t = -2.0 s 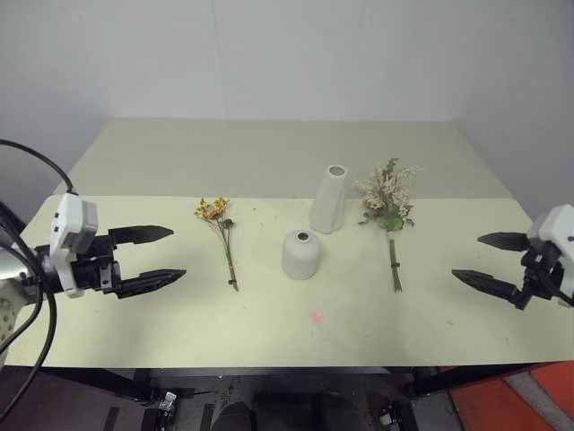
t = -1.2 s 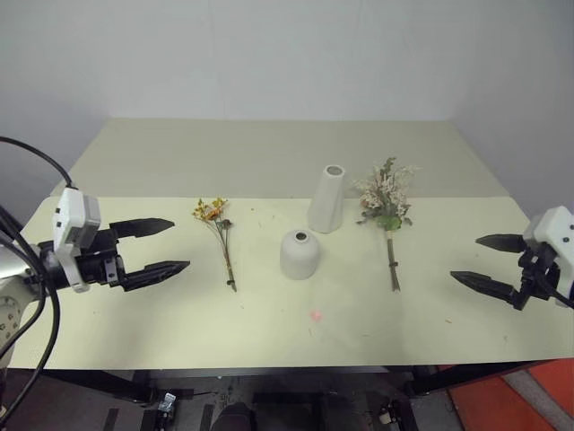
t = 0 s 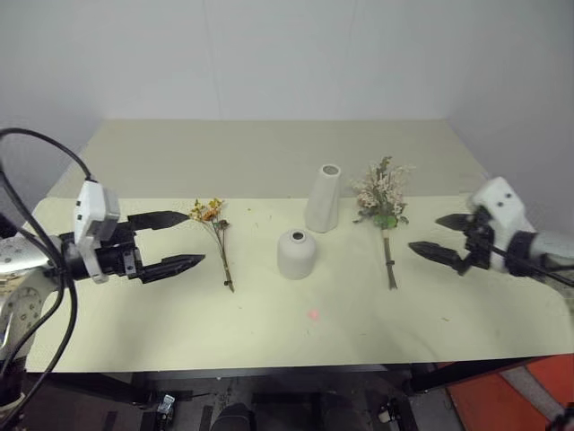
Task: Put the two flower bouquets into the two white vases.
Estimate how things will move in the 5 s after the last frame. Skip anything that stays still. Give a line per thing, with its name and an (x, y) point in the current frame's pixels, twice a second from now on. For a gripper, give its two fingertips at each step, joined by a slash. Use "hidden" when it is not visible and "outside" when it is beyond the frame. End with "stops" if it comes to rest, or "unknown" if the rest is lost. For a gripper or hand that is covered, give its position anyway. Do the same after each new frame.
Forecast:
large pink and cream bouquet: (387, 214) (387, 214) (391, 192) (396, 165) (399, 91) (386, 64) (374, 49) (371, 54) (369, 56) (362, 56) (357, 57)
small yellow and orange bouquet: (219, 236) (219, 236) (216, 237) (213, 237) (207, 239) (203, 240) stops
left gripper: (190, 217)/(205, 256) (206, 217)/(222, 257) (206, 221)/(222, 260) (206, 224)/(222, 264) (203, 219)/(220, 258) (199, 220)/(218, 260) (199, 218)/(220, 257) (202, 217)/(222, 256) stops
right gripper: (435, 221)/(408, 244) (387, 209)/(375, 232) (393, 203)/(384, 220) (398, 189)/(393, 202) (386, 133)/(380, 139) (363, 100)/(357, 100) (346, 81)/(340, 76) (342, 91)/(336, 88) (341, 93)/(335, 91) (334, 92)/(327, 90) (331, 95)/(325, 92)

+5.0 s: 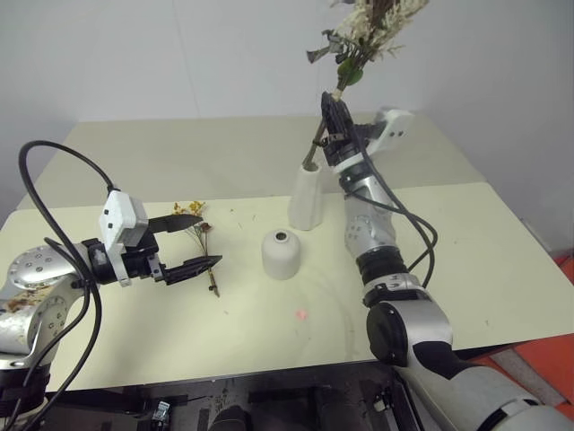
large pink and cream bouquet: (357, 57) (349, 62) (357, 61) (365, 60) (341, 68) (324, 74) (320, 89) (320, 110) (331, 112) (332, 112) (338, 113)
small yellow and orange bouquet: (200, 241) (200, 241) (200, 241) (200, 241) (200, 241) (200, 241) (200, 241) (206, 239) (215, 236) (216, 236) (223, 235)
left gripper: (204, 218)/(222, 257) (203, 220)/(222, 258) (203, 219)/(223, 257) (205, 218)/(224, 257) (206, 219)/(225, 257) (205, 220)/(225, 257) (205, 219)/(225, 257) (197, 226)/(215, 247) (196, 234)/(212, 240) (217, 236)/(235, 253) (230, 247)/(241, 257)
right gripper: (331, 95)/(325, 92) (327, 98)/(320, 95) (333, 98)/(327, 95) (338, 100)/(332, 97) (321, 106)/(314, 103) (311, 125)/(303, 123) (322, 128)/(295, 131) (352, 145)/(318, 155) (393, 177)/(364, 196) (401, 196)/(373, 221) (409, 202)/(379, 226)

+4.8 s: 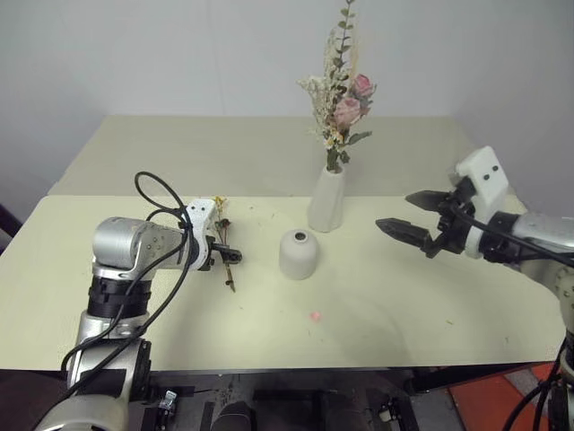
small yellow and orange bouquet: (220, 236) (228, 234) (248, 183) (268, 131) (291, 95) (304, 131) (312, 144) (316, 152) (319, 160) (320, 168) (309, 195)
left gripper: (226, 243)/(242, 258) (235, 251)/(239, 256) (255, 209)/(259, 213) (276, 166)/(280, 169) (297, 139)/(301, 142) (304, 171)/(308, 173) (311, 178)/(314, 181) (314, 185)/(318, 188) (315, 193)/(320, 196) (314, 200)/(318, 204) (309, 202)/(320, 219)
right gripper: (404, 198)/(375, 222) (415, 207)/(386, 233) (425, 218)/(396, 247) (436, 229)/(407, 261) (444, 239)/(414, 273) (446, 235)/(414, 270) (449, 234)/(416, 268) stops

